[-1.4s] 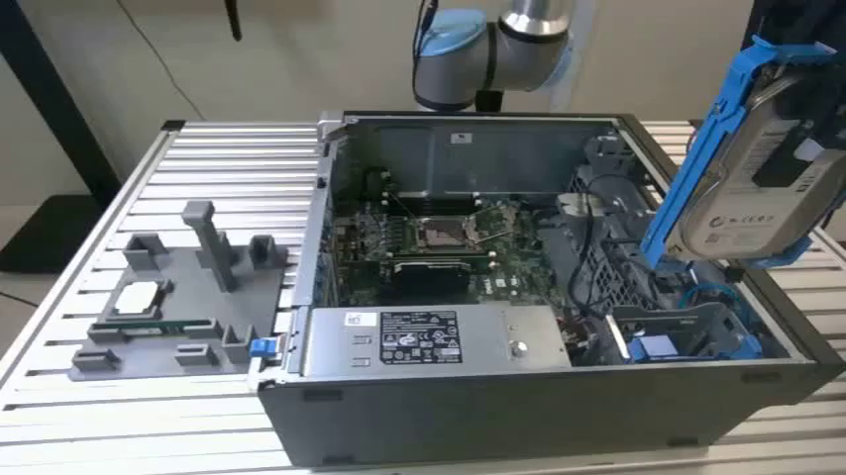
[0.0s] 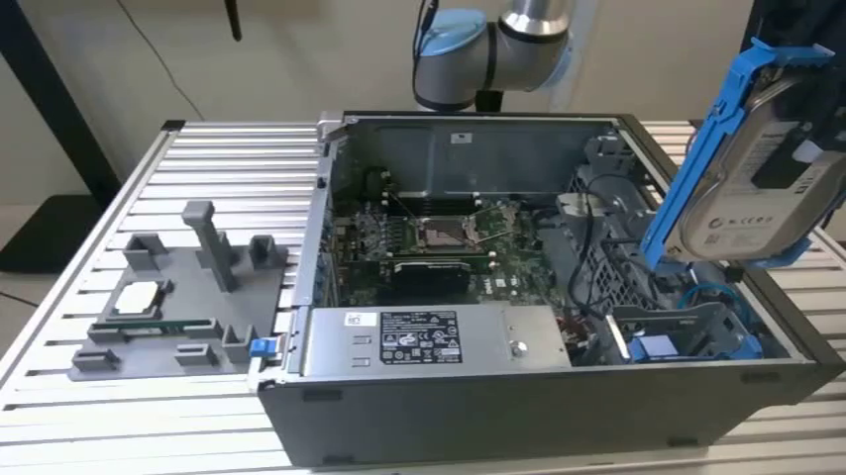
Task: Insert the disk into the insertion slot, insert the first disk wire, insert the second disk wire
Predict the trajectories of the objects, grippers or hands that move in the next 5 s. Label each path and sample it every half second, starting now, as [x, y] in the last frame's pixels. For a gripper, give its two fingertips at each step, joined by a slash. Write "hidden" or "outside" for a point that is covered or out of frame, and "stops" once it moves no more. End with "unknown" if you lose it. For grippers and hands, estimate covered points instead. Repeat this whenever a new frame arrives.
hard disk in blue caddy: [753, 162] [750, 171] [747, 179] [744, 188] [740, 197] [735, 207] [729, 218] [723, 228] [716, 237] [711, 246] [706, 253]
gripper: [749, 183]/[749, 183] [749, 190]/[749, 190] [746, 197]/[746, 197] [741, 204]/[741, 204] [740, 212]/[740, 212] [737, 220]/[737, 220] [731, 229]/[731, 229] [725, 237]/[725, 237] [719, 246]/[719, 246] [713, 253]/[713, 253] [709, 260]/[709, 260]

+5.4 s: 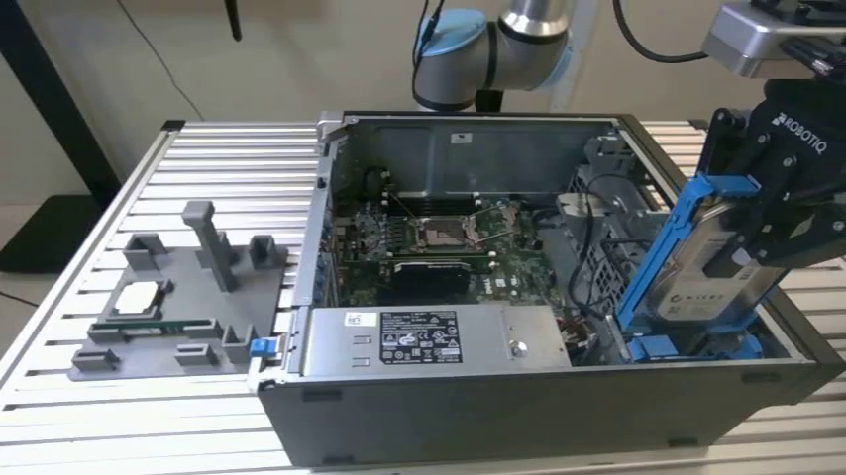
hard disk in blue caddy: [702, 259] [698, 263] [693, 269] [687, 276] [686, 277] [684, 279] [678, 293] [661, 347] stops
gripper: [706, 265]/[706, 265] [703, 268]/[703, 268] [699, 273]/[699, 273] [693, 280]/[693, 280] [688, 283]/[688, 283] [687, 283]/[687, 283] [682, 269]/[698, 294] [672, 238]/[723, 316] [673, 234]/[724, 313] [679, 223]/[733, 302] [676, 218]/[730, 296]

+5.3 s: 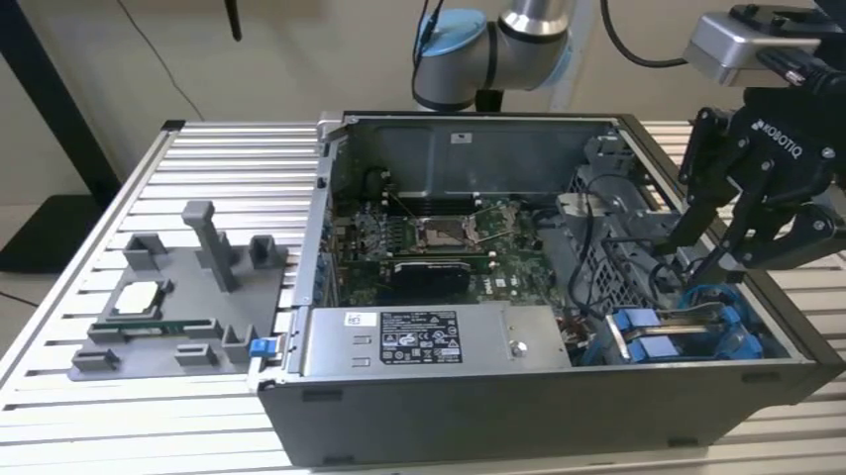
gripper: [673, 218]/[727, 296] [669, 217]/[726, 295] [664, 211]/[722, 289] [662, 208]/[721, 286] [659, 207]/[718, 285] [652, 209]/[710, 286] [644, 202]/[699, 276] [648, 200]/[705, 272] [649, 209]/[710, 279] [642, 209]/[703, 278] [642, 209]/[702, 278]

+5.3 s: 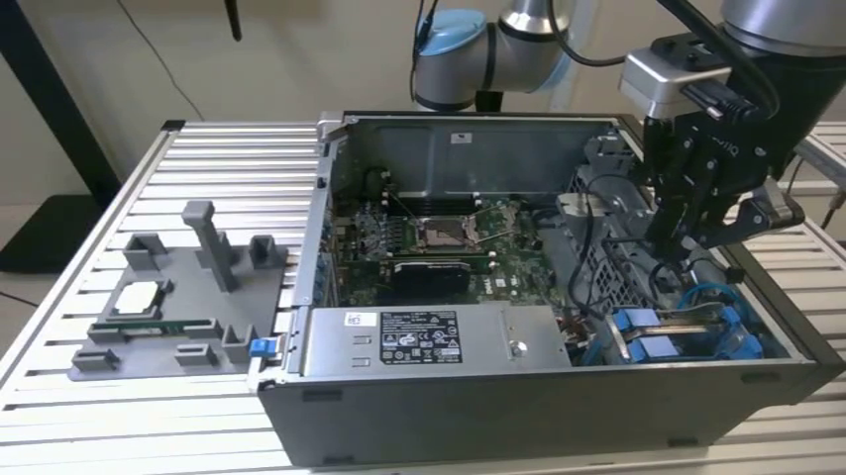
gripper: [641, 209]/[702, 278] [642, 210]/[702, 279] [642, 210]/[702, 279] [643, 210]/[703, 279] [643, 210]/[703, 279] [643, 209]/[702, 278] [643, 207]/[702, 277] [642, 208]/[701, 277] [642, 209]/[700, 278] [663, 251]/[663, 251] [663, 251]/[663, 251]

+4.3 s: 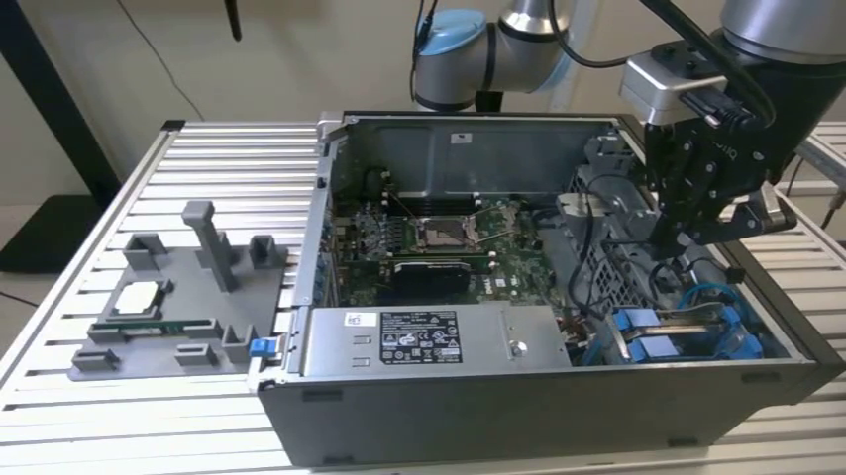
black disk wire: [634, 243] [634, 243] [634, 243] [635, 243] [638, 243] [645, 241] [653, 240] [656, 243] [658, 247] [659, 250] [659, 254]
gripper: [663, 251]/[663, 251] [663, 251]/[663, 251] [663, 251]/[663, 251] [664, 251]/[664, 251] [667, 252]/[667, 252] [677, 253]/[677, 253] [690, 255]/[690, 255] [696, 263]/[696, 263] [702, 272]/[702, 272] [704, 279]/[704, 279] [702, 283]/[702, 283]

